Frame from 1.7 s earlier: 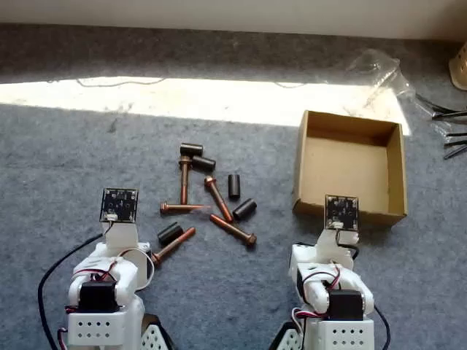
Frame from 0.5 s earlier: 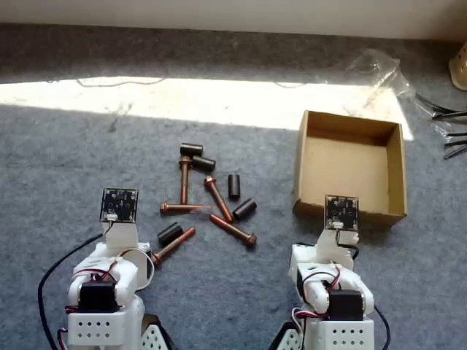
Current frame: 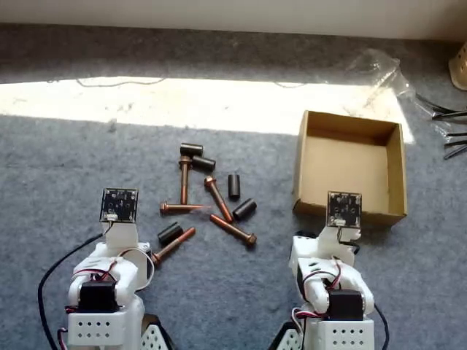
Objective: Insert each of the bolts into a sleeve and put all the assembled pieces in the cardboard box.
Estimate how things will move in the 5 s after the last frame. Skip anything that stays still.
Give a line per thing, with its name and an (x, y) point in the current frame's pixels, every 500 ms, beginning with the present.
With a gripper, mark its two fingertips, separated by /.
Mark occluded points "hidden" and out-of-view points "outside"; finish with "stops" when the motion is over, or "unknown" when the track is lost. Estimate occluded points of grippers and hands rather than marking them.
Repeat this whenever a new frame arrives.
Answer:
left gripper: (124, 252)/(129, 252) (99, 227)/(112, 228) (76, 205)/(95, 207) (80, 199)/(94, 200) (111, 203)/(117, 205) (129, 216)/(134, 217) (117, 218)/(123, 219) stops
right gripper: (324, 237)/(330, 238) (321, 240)/(327, 239) (322, 240)/(328, 238) (346, 218)/(352, 216) (347, 200)/(353, 198) (293, 196)/(300, 193) (250, 187)/(261, 184) (235, 189)/(250, 187) (225, 189)/(243, 190) stops

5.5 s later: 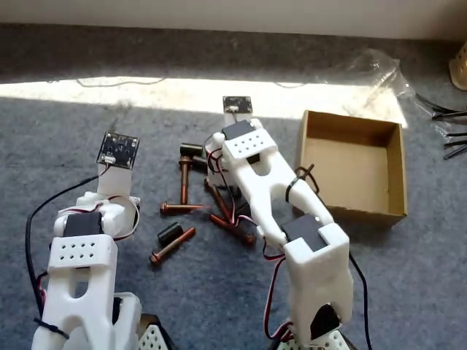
black sleeve: (233, 186) (233, 186) (235, 186) (237, 187) (239, 187) (241, 187) hidden hidden (276, 210) (278, 213) (278, 214)
left gripper: (116, 217)/(122, 218) (116, 217)/(122, 218) (116, 217)/(122, 218) (116, 217)/(122, 218) (116, 218)/(122, 219) (119, 218)/(124, 219) (123, 217)/(129, 218) (128, 215)/(134, 217) (156, 194)/(165, 198) (169, 177)/(186, 181) (175, 175)/(193, 177)
right gripper: (224, 188)/(243, 188) (224, 188)/(242, 188) (227, 188)/(241, 188) (231, 188)/(242, 187) (233, 188)/(245, 187) (240, 191)/(252, 188) (253, 199)/(265, 195) (266, 207)/(279, 201) (270, 212)/(283, 207) (272, 215)/(285, 210) (271, 215)/(285, 211)

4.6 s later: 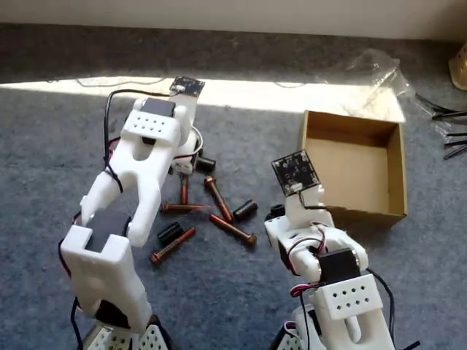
black sleeve: (278, 214) (278, 214) (278, 216) (277, 217) (276, 219) (272, 221) (265, 217) (258, 206) (251, 200) (236, 208) (226, 202)
copper bolt: (185, 179) (185, 179) (185, 179) (184, 181) (182, 183) (179, 180) (168, 163) (156, 151) (160, 148) (165, 152) (160, 152)
left gripper: (171, 174)/(190, 177) (176, 175)/(194, 177) (177, 174)/(194, 176) (177, 174)/(192, 175) (178, 174)/(189, 176) (177, 169)/(186, 172) (166, 152)/(175, 155) (154, 141)/(164, 145) (155, 139)/(166, 142) (160, 143)/(171, 146) (154, 144)/(167, 147)
right gripper: (271, 215)/(285, 211) (271, 215)/(285, 211) (271, 217)/(285, 213) (270, 219)/(284, 214) (269, 220)/(283, 216) (265, 223)/(279, 218) (258, 218)/(272, 213) (250, 206)/(265, 201) (242, 199)/(259, 193) (226, 208)/(243, 200) (215, 202)/(232, 193)

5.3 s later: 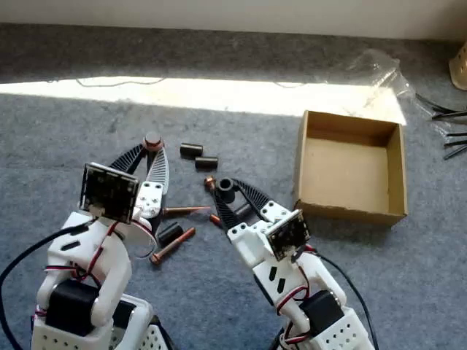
copper bolt: (153, 152) (151, 136) (165, 136) (191, 149) (216, 161) (221, 165) (221, 168) (219, 171) (220, 176) (222, 182) (224, 184)
left gripper: (145, 144)/(161, 145) (144, 125)/(163, 124) (159, 125)/(179, 124) (183, 137)/(203, 138) (208, 149)/(228, 152) (213, 154)/(233, 156) (213, 156)/(233, 159) (211, 160)/(230, 163) (212, 165)/(231, 168) (211, 170)/(233, 175) (209, 164)/(239, 176)

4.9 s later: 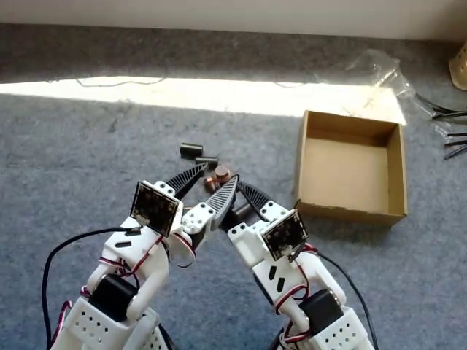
black sleeve: (225, 193) (225, 193) (225, 193) (225, 194) (239, 196) (277, 194) (317, 181) hidden hidden (320, 171) (313, 169)
copper bolt: (223, 183) (225, 188) (225, 192) (225, 192) (239, 195) (277, 194) (317, 182) hidden (320, 169) (320, 173) (314, 174)
left gripper: (208, 163)/(238, 175) (211, 165)/(243, 180) (204, 159)/(238, 175) (181, 144)/(215, 154) (153, 139)/(175, 144) (124, 151)/(128, 151) (105, 164)/(109, 164) (97, 172)/(102, 172) (98, 176)/(103, 176) (99, 176)/(104, 177) (99, 180)/(104, 181)
right gripper: (216, 192)/(234, 182) (216, 192)/(234, 182) (216, 192)/(234, 182) (215, 192)/(234, 182) (230, 194)/(248, 185) (268, 192)/(285, 186) (308, 179)/(325, 176) (332, 167)/(346, 166) (329, 167)/(342, 166) (318, 169)/(338, 168) (316, 149)/(336, 147)

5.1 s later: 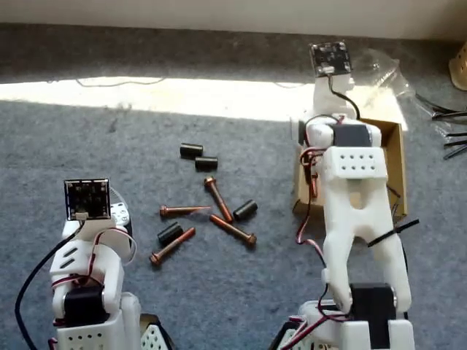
left gripper: (99, 181)/(104, 182) (88, 189)/(93, 190) (85, 190)/(90, 191) (85, 190)/(90, 191) (85, 191)/(91, 191) (86, 192)/(91, 192) stops
right gripper: (315, 144)/(336, 141) (260, 154)/(277, 147) (254, 179)/(269, 169) (264, 210)/(282, 205) (267, 212)/(272, 196) (259, 219)/(256, 201) (255, 220)/(251, 202) (252, 222)/(247, 204) (252, 222)/(245, 204) (249, 219)/(244, 201) (247, 219)/(245, 201)

